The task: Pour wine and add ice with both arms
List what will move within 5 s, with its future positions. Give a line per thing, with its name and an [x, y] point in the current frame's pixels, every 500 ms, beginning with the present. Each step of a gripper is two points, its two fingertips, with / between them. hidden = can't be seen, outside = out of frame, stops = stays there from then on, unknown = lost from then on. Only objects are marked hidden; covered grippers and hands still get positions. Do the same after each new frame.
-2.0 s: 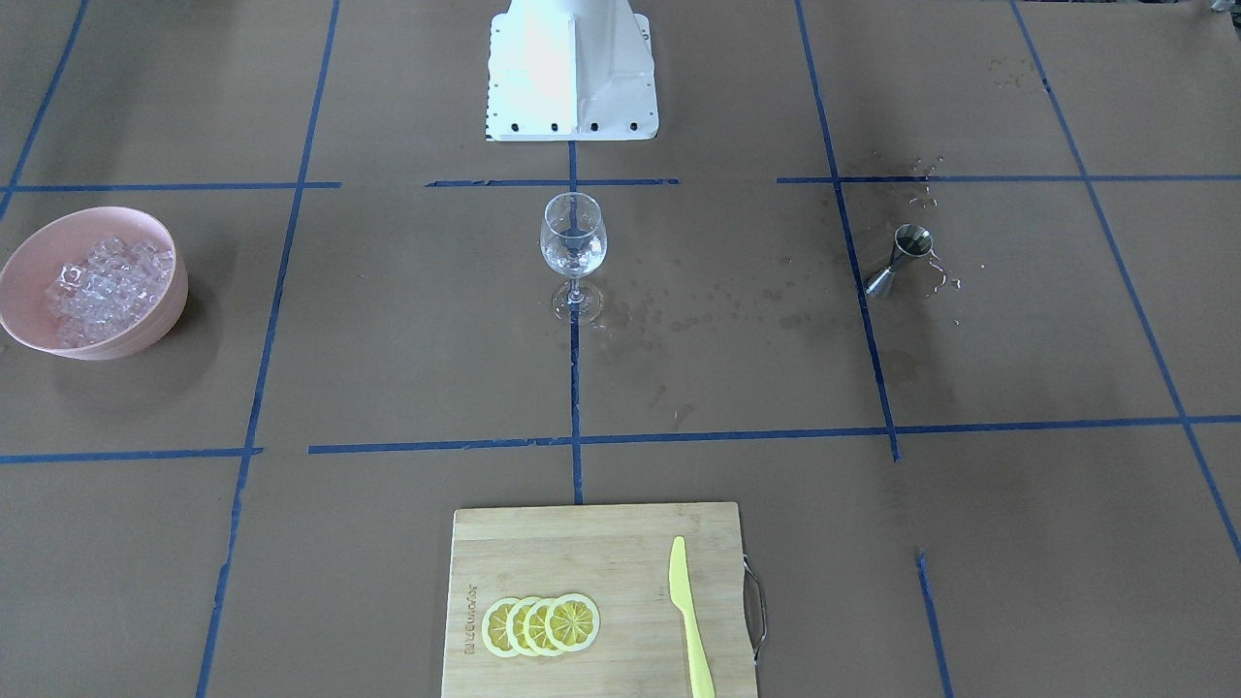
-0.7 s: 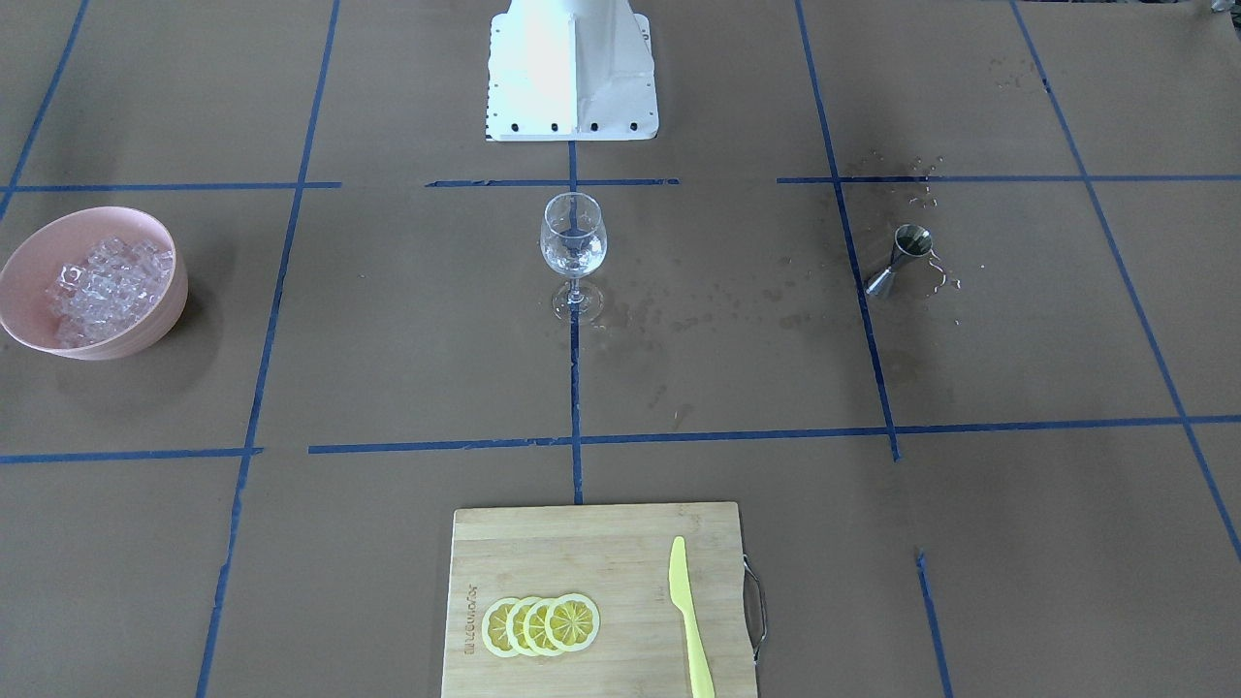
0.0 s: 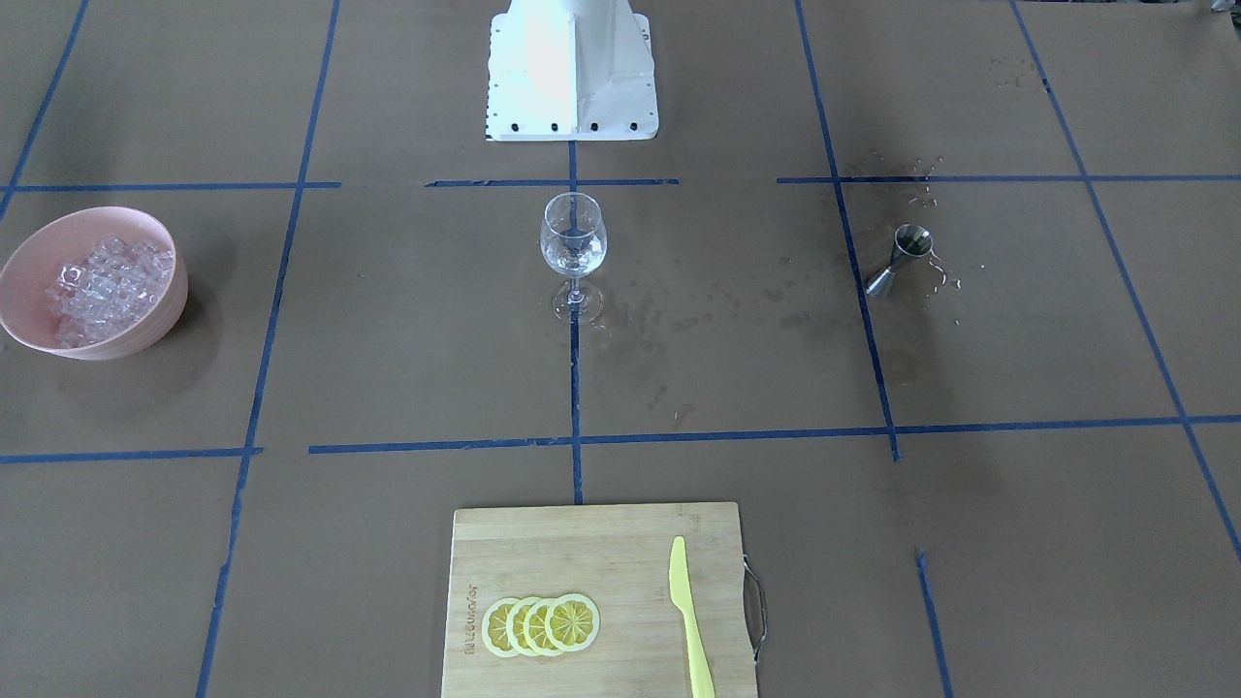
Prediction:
robot's left gripper: outside outside outside/[1209, 210] [1169, 259]/[1085, 223] [1050, 269]/[972, 245] [989, 254]/[914, 240] [958, 249]/[889, 239] [941, 259]/[875, 251] [927, 273]/[864, 266] [923, 276]/[872, 271] [910, 279]/[883, 276]

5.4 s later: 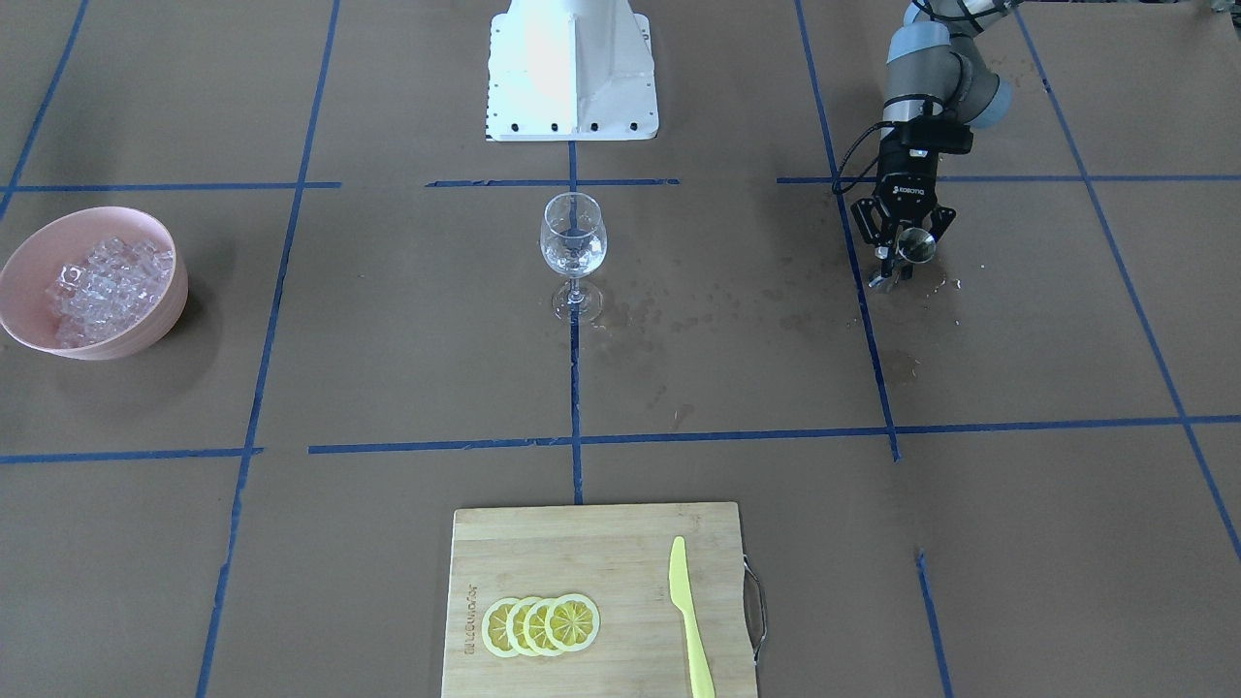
steel jigger: [902, 258] [895, 244] [887, 229] [863, 218] [795, 213] [730, 210] [684, 211] [661, 213] [645, 215] [630, 217] [630, 217]
robot's left gripper: [905, 280]/[888, 278] [904, 276]/[889, 274] [906, 255]/[890, 251] [862, 240]/[846, 236] [816, 238]/[799, 234] [734, 238]/[716, 236] [685, 240]/[668, 239] [663, 236]/[648, 237] [653, 245]/[639, 246] [638, 241]/[627, 243] [637, 239]/[627, 242]

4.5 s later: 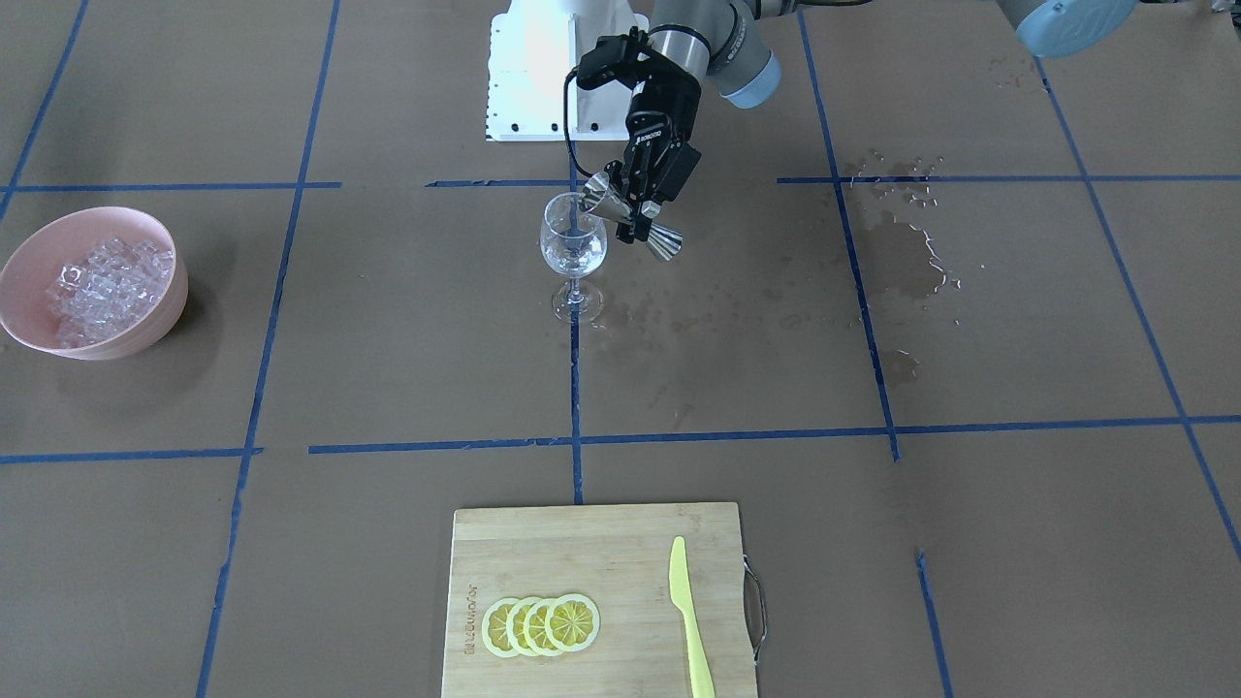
steel jigger: [630, 217] [630, 217] [633, 216] [636, 215] [640, 213] [640, 211] [639, 208] [638, 198] [651, 172] [692, 169] [790, 172]
robot's left gripper: [638, 241]/[627, 243] [637, 239]/[627, 242] [642, 237]/[634, 242] [643, 232]/[637, 238] [649, 231]/[645, 239] [650, 231]/[647, 238] [645, 227]/[644, 235] [645, 217]/[641, 225] [654, 191]/[645, 199] [696, 188]/[685, 196] [795, 192]/[781, 199]

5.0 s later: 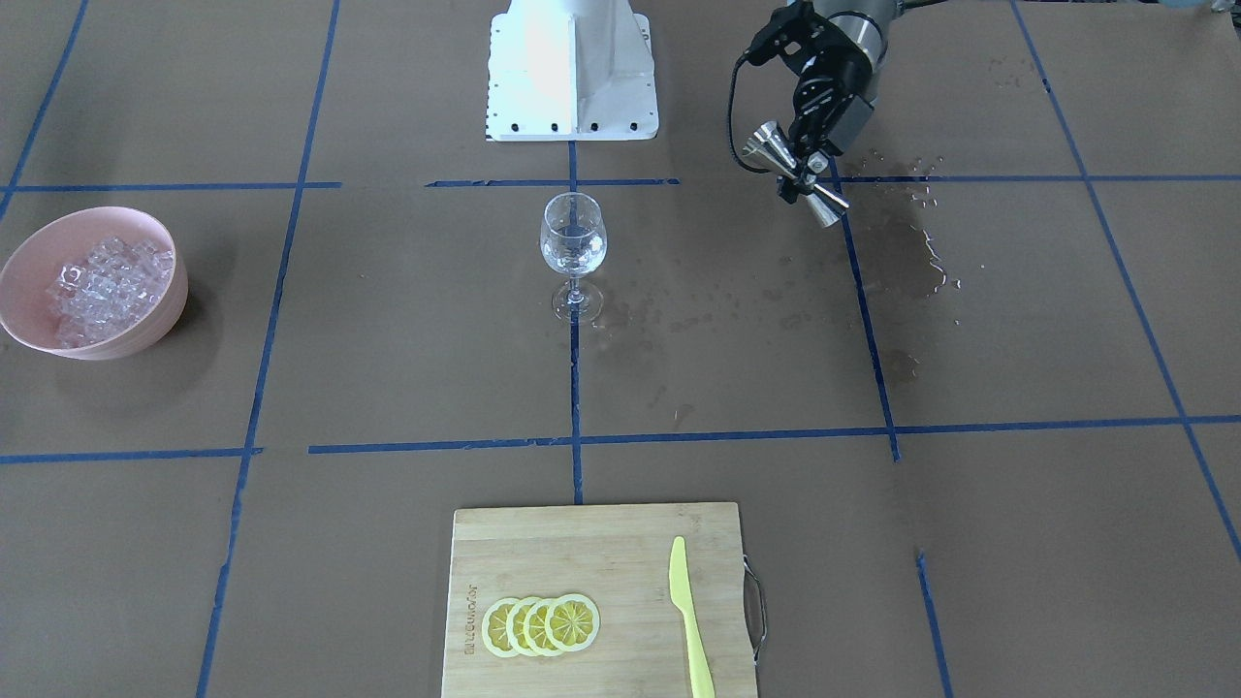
steel jigger: [795, 173] [850, 176] [905, 179] [960, 182] [955, 194] [950, 205] [940, 217] [920, 228] [906, 236] stops
robot's left gripper: [800, 192]/[786, 199] [922, 182]/[906, 188] [970, 188]/[953, 192] [965, 206]/[947, 204] [966, 223]/[949, 219] [960, 236]/[944, 231] [931, 243]/[917, 236] [913, 252]/[899, 245] [896, 263]/[883, 256] stops

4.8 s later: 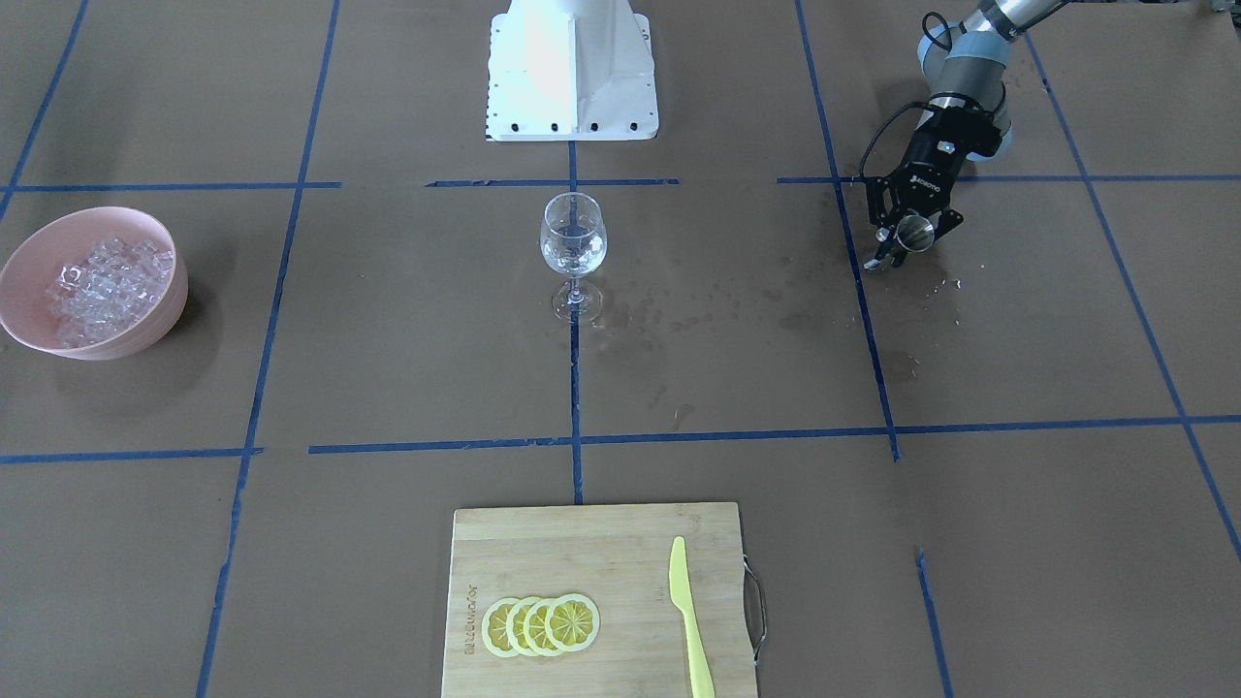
robot's left gripper: [894, 266]/[880, 260] [894, 267]/[880, 261] [894, 267]/[880, 261] [893, 268]/[880, 262] [893, 268]/[879, 262] [893, 267]/[878, 261] [907, 269]/[872, 254] [922, 268]/[865, 244] [928, 260]/[868, 235] [927, 245]/[865, 218] [944, 230]/[879, 201]

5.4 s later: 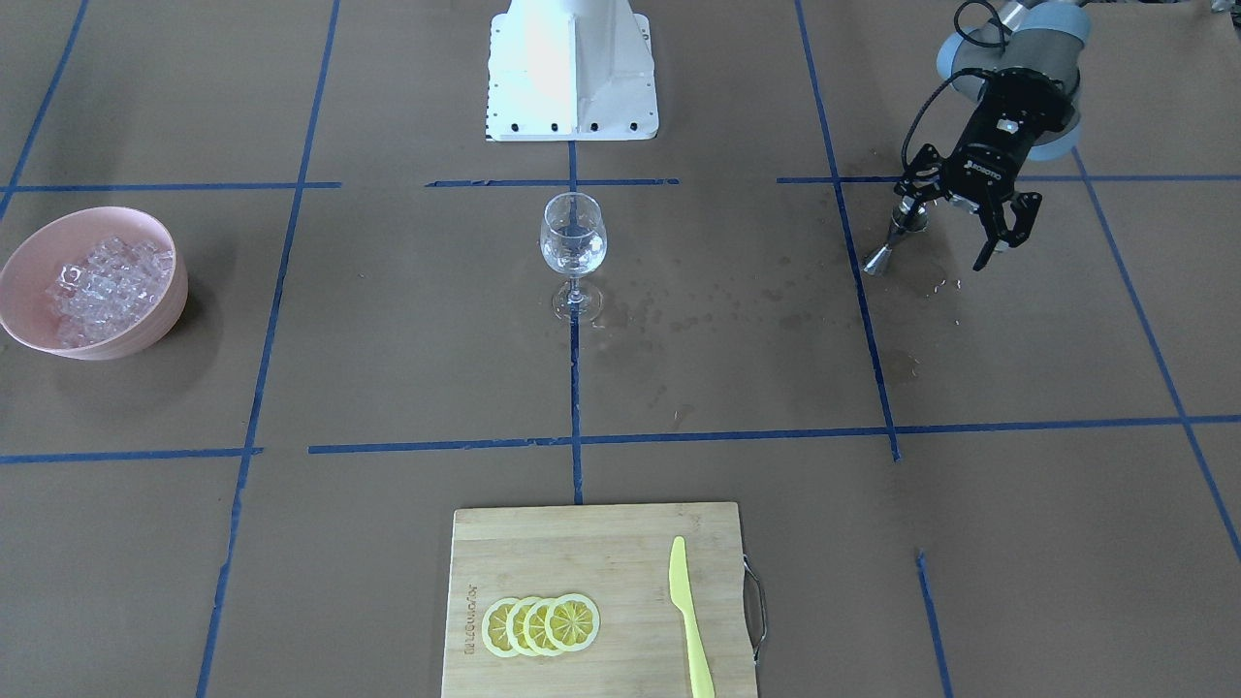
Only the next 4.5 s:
robot's left gripper: [976, 267]/[904, 234] [1084, 362]/[998, 324] outside/[1150, 352] outside outside outside outside outside stops
robot's right gripper: outside outside outside outside outside outside outside outside [73, 264]/outside [116, 282]/[50, 282]

